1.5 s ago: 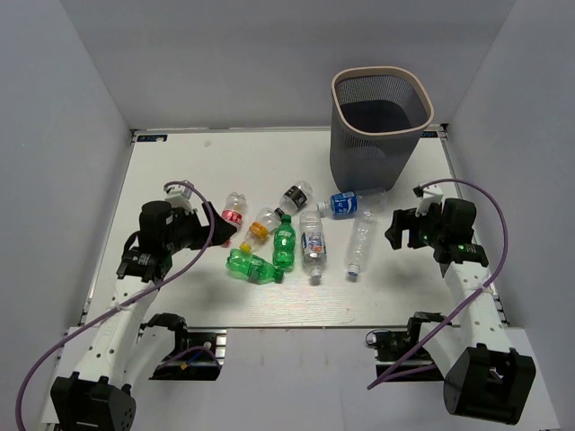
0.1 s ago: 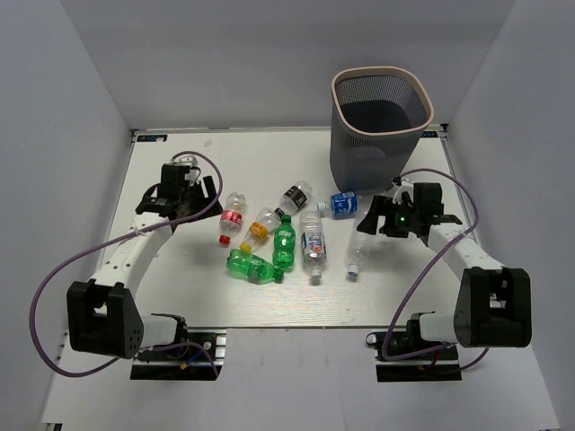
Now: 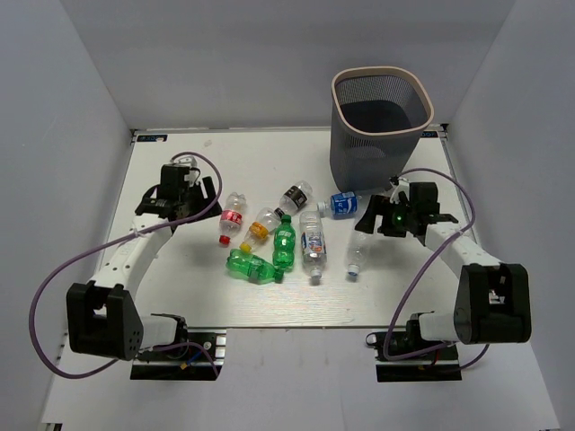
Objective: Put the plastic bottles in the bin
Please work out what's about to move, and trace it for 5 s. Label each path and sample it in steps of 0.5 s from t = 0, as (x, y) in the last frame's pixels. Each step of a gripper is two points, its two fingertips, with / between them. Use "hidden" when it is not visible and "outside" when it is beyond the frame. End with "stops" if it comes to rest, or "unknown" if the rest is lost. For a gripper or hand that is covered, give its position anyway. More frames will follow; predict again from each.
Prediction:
clear unlabelled bottle: (360, 243) (360, 235) (360, 227) (359, 196) (365, 95) (376, 103) (382, 136) (371, 150) (373, 152) stops
red-label bottle: (232, 217) (232, 217) (232, 217) (232, 217) (230, 217) (228, 216) (249, 176) (292, 99) (347, 88) (359, 81) (374, 89)
robot's left gripper: (197, 216)/(221, 210) (196, 213)/(220, 208) (214, 213)/(234, 211) (219, 211)/(240, 213) (216, 214)/(238, 216) (217, 218)/(238, 220) (228, 202)/(242, 203) (286, 93)/(298, 95) (345, 88)/(353, 88) (359, 81)/(366, 80) (371, 91)/(383, 87)
robot's right gripper: (357, 227)/(378, 229) (352, 231)/(375, 235) (357, 232)/(368, 233) (346, 181)/(354, 171) (363, 43)/(378, 38) (359, 69)/(388, 63) (357, 124)/(379, 97) (356, 217)/(363, 205) (362, 232)/(373, 219) (362, 238)/(373, 226) (361, 241)/(373, 229)

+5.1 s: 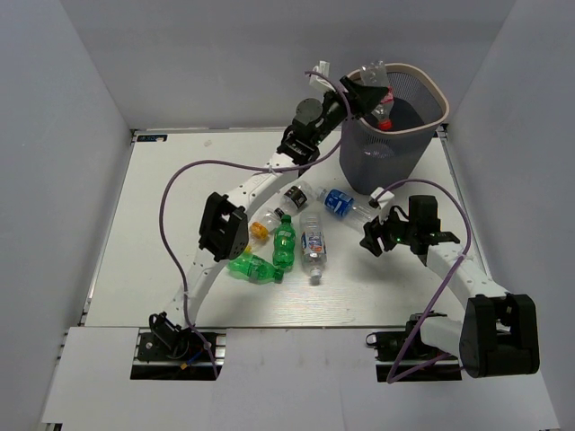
blue-label bottle: (348, 208) (348, 208) (348, 207) (346, 208) (344, 209) (337, 189) (350, 136) (380, 70) (380, 142) stops
large clear bottle with white and blue label: (313, 246) (313, 246) (313, 246) (313, 246) (314, 248) (315, 251) (315, 251) (315, 251) (315, 250) (316, 243) (344, 186)
robot's left gripper: (371, 94)/(385, 89) (354, 101)/(377, 99) (281, 152)/(310, 159) (296, 224)/(323, 235) (298, 239)/(325, 249) (297, 241)/(326, 250) (291, 247)/(319, 256) (292, 248)/(321, 256) (299, 249)/(328, 256) (303, 251)/(324, 255) (343, 197)/(364, 203)
robot's right gripper: (361, 242)/(374, 229) (359, 232)/(374, 216) (357, 215)/(372, 199) (357, 221)/(370, 206) (355, 231)/(363, 217) (354, 206)/(362, 188) (354, 155)/(368, 137) (381, 100)/(403, 90) (386, 108)/(415, 99) (392, 134)/(420, 125) (412, 169)/(412, 169)

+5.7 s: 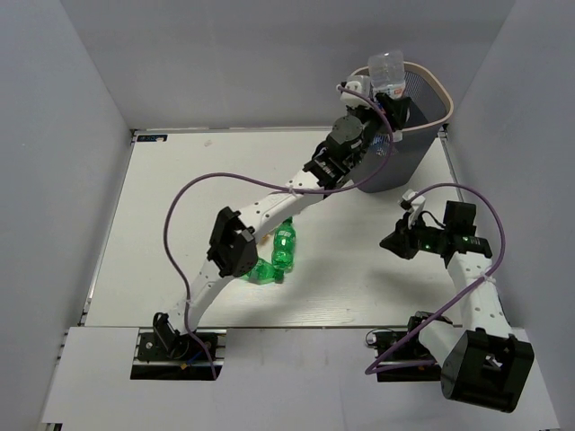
clear unlabelled bottle: (382, 148) (382, 148) (382, 148) (382, 148) (383, 150) (385, 155) stops
large clear bottle with white and blue label: (390, 93) (372, 83) (358, 77) (358, 84) (364, 85) (370, 91) (375, 112) (369, 131) (363, 136) stops
robot's left gripper: (386, 97)/(407, 96) (370, 80)/(383, 73) (363, 84)/(375, 75) (359, 87)/(373, 79) (364, 89)/(382, 86) (360, 93)/(380, 95) (361, 98)/(390, 106) (348, 74)/(381, 85) (225, 187)/(246, 188) (222, 261)/(245, 251) (223, 278)/(247, 259)
robot's right gripper: (380, 243)/(382, 241) (380, 244)/(380, 243) (379, 243)/(379, 243) (378, 243)/(378, 242) (377, 242)/(377, 242) (376, 243)/(376, 243) (375, 243)/(376, 242) (364, 251)/(377, 235) (322, 228)/(325, 225) (287, 244)/(307, 242) (275, 244)/(297, 244)

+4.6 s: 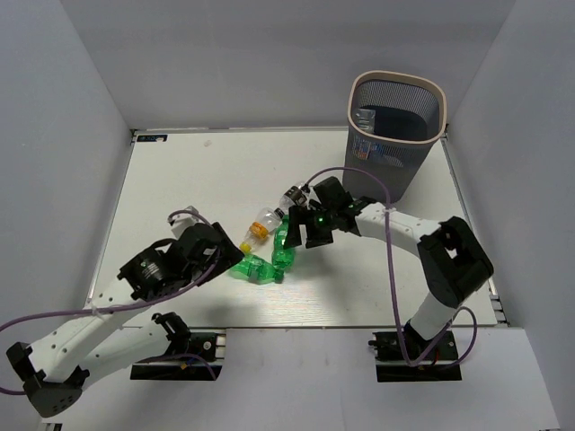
green bottle: (284, 243) (284, 241) (292, 238) (303, 179) (350, 101) (392, 91) (398, 157) stops
crumpled green bottle: (254, 267) (254, 267) (253, 268) (253, 268) (253, 268) (253, 269) (258, 263) (290, 223) (363, 132) (392, 123) (399, 140)
robot's left gripper: (219, 268)/(242, 254) (223, 283)/(246, 263) (233, 281)/(252, 258) (237, 284)/(256, 262) (239, 283)/(258, 262) (239, 283)/(258, 261) (245, 279)/(260, 263) (284, 225)/(302, 218) (373, 106)/(393, 106) (379, 103)/(405, 100) (301, 95)/(337, 97)
robot's right gripper: (284, 246)/(305, 246) (273, 244)/(295, 243) (283, 245)/(298, 242) (298, 202)/(312, 190) (346, 109)/(367, 104) (380, 86)/(412, 85) (377, 126)/(407, 121) (362, 203)/(362, 203) (363, 258)/(365, 251) (361, 264)/(367, 247) (318, 251)/(325, 236)

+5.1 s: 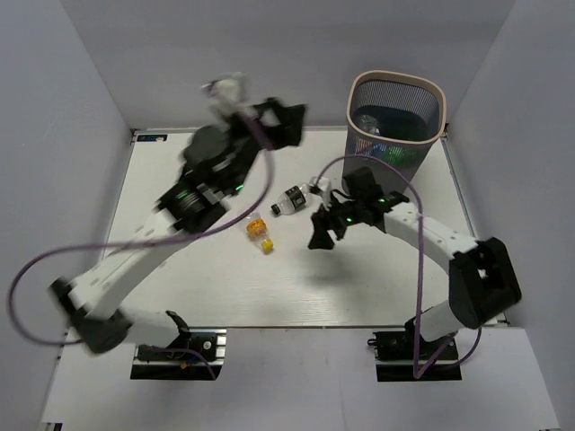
orange-label bottle with yellow cap: (257, 228) (256, 229) (255, 229) (292, 176) (358, 82) (390, 144) (393, 153) (395, 149) stops
black-label bottle: (293, 199) (293, 199) (293, 199) (293, 199) (293, 199) (293, 199) (293, 199) (302, 175) (350, 73) (380, 100) (381, 139)
robot's left gripper: (265, 105)/(302, 105) (196, 216)/(227, 208) (205, 243)/(236, 235) (231, 250)/(260, 249) (264, 219)/(291, 230) (279, 187)/(304, 199) (283, 193)/(304, 206) (291, 176)/(311, 186) (352, 55)/(374, 67) (374, 91)/(396, 95) (357, 95)/(382, 103)
robot's right gripper: (308, 246)/(315, 232) (251, 228)/(267, 217) (254, 237)/(269, 226) (253, 196)/(266, 186) (344, 86)/(366, 81) (393, 104)/(423, 105) (405, 148)/(434, 149) (394, 207)/(394, 207) (378, 255)/(380, 252) (377, 260)/(381, 253) (371, 255)/(388, 240)

